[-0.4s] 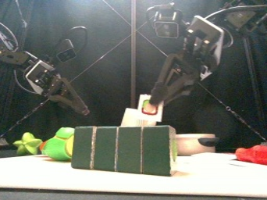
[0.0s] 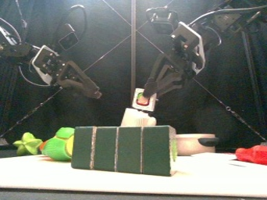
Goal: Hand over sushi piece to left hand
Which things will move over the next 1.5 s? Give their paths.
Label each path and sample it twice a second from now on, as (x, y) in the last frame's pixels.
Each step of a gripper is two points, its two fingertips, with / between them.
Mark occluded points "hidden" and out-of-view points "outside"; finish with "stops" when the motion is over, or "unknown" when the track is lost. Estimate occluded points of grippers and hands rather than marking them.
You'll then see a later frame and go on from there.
square sushi piece: (144, 100) (139, 96) (137, 97) (137, 98)
left gripper: (100, 95)/(97, 98) (123, 96)/(119, 99) (138, 100)/(133, 103) (139, 101)/(135, 103)
right gripper: (146, 96)/(148, 99) (141, 92)/(143, 96) (139, 93)/(141, 96) (139, 93)/(142, 96)

